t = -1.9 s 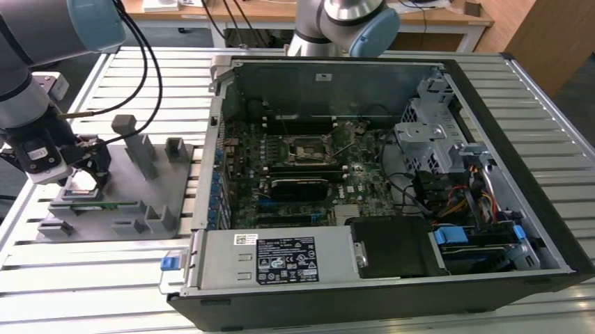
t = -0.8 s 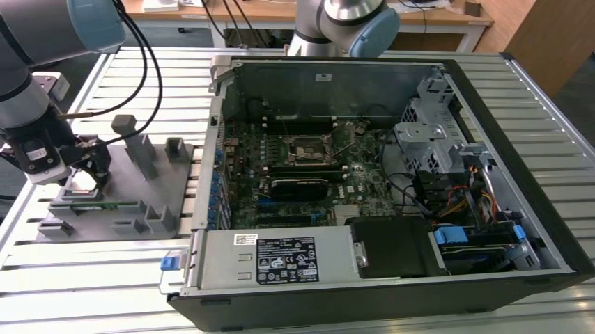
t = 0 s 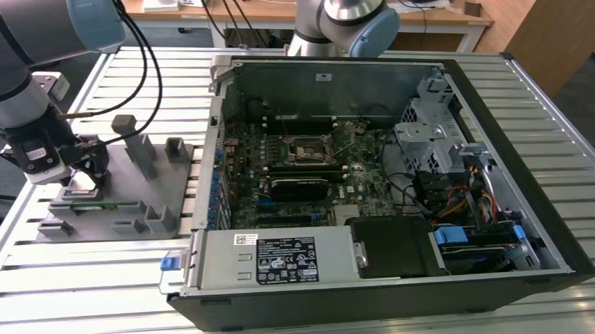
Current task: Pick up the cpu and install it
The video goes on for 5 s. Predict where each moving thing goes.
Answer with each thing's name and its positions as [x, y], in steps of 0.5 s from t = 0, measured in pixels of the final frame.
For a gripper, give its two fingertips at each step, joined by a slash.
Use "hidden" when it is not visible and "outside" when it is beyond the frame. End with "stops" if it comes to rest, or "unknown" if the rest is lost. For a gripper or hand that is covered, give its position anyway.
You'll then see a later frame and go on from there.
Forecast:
silver square CPU: [84, 183] [83, 182] [83, 182] [82, 181] [82, 181] [80, 179] [79, 178] [78, 177] [77, 176] stops

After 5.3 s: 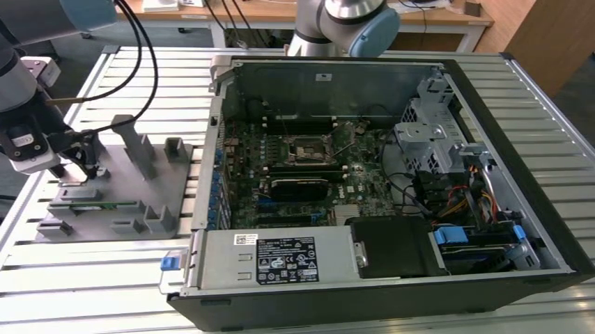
silver square CPU: [74, 173] [73, 172] [72, 170] [70, 169] [69, 167] [67, 165] [65, 163] [63, 162] [62, 160] stops
gripper: [92, 180]/[64, 180] [91, 179]/[63, 179] [90, 177]/[62, 178] [88, 176]/[60, 176] [87, 174]/[59, 174] [86, 172]/[57, 172] [84, 169]/[55, 170] [83, 168]/[54, 168] [81, 166]/[52, 166] stops

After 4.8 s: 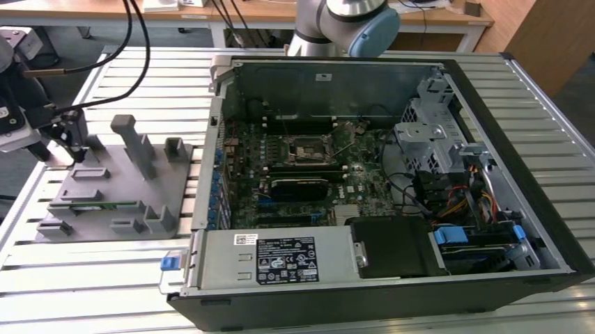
silver square CPU: [60, 157] [59, 156] [58, 155] [57, 154] [54, 151] [50, 148] [48, 145] [45, 142] [43, 140] [40, 137] [37, 134]
gripper: [80, 164]/[50, 164] [79, 164]/[50, 164] [79, 163]/[49, 163] [77, 161]/[48, 161] [75, 159]/[45, 159] [72, 154]/[41, 155] [70, 152]/[39, 152] [68, 150]/[37, 150] [66, 147]/[35, 147] [64, 145]/[32, 145] [62, 141]/[29, 141]

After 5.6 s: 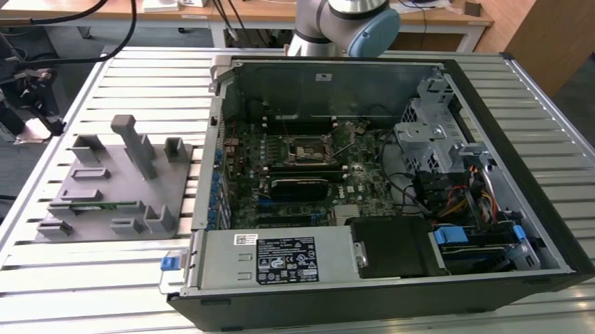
silver square CPU: [33, 131] [30, 127] [27, 123] [23, 119] [19, 114] [15, 109] [11, 104] [7, 99] [7, 96] [6, 93] [5, 90]
gripper: [58, 137]/[26, 137] [56, 134]/[22, 134] [53, 130]/[19, 130] [50, 127]/[16, 126] [47, 122]/[12, 122] [43, 118]/[8, 118] [40, 114]/[4, 113] [36, 109]/outside [31, 103]/outside [30, 99]/outside [36, 99]/outside

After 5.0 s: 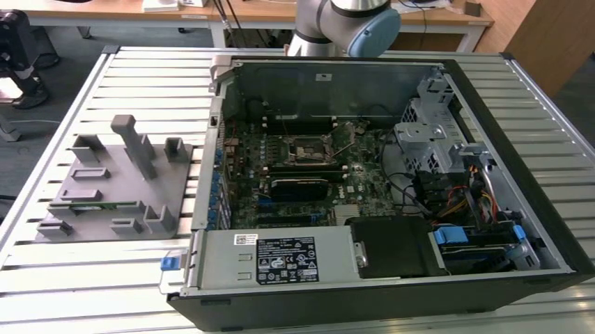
silver square CPU: [5, 90] [12, 90] [18, 90] [19, 90] [21, 90] [22, 90] [23, 90] [24, 90] [26, 90] [30, 91] [34, 92]
gripper: [36, 99]/outside [44, 99]/[7, 99] [48, 99]/[11, 99] [50, 99]/[13, 99] [51, 99]/[14, 99] [52, 99]/[15, 99] [53, 99]/[16, 99] [54, 99]/[17, 99] [56, 99]/[19, 99] [59, 100]/[22, 99] [64, 100]/[27, 99]

